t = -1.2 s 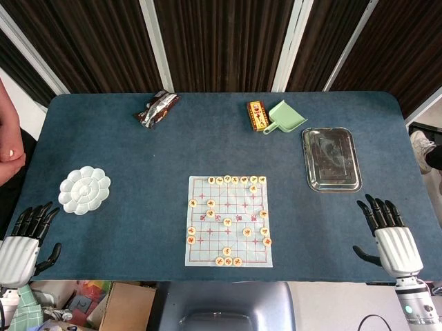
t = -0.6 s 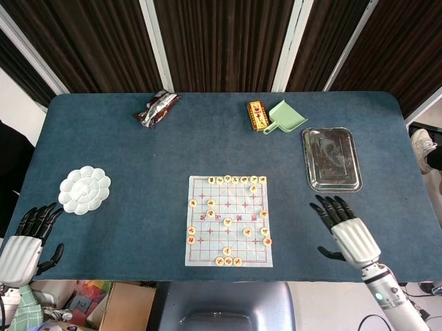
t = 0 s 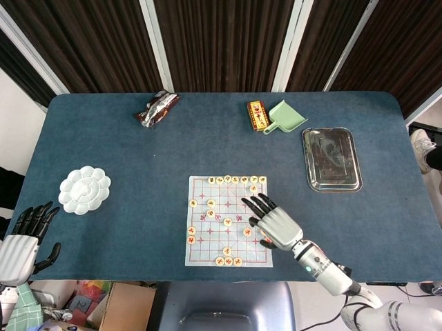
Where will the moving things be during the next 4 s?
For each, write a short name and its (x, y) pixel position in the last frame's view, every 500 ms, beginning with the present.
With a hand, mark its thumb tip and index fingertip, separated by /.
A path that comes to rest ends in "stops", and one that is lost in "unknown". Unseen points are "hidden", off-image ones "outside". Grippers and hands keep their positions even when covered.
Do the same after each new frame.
left robot hand: (58, 244)/(58, 208) (56, 244)/(56, 208) (55, 245)/(54, 209) (53, 245)/(52, 209) (53, 245)/(53, 209) (54, 246)/(54, 210) (54, 246)/(54, 210) (54, 248)/(53, 212) (55, 254)/(55, 218)
right robot hand: (261, 241)/(252, 225) (255, 238)/(248, 225) (250, 238)/(244, 226) (248, 237)/(244, 227) (252, 237)/(248, 226) (256, 236)/(252, 226) (258, 237)/(252, 225) (278, 237)/(271, 215) (365, 244)/(375, 203)

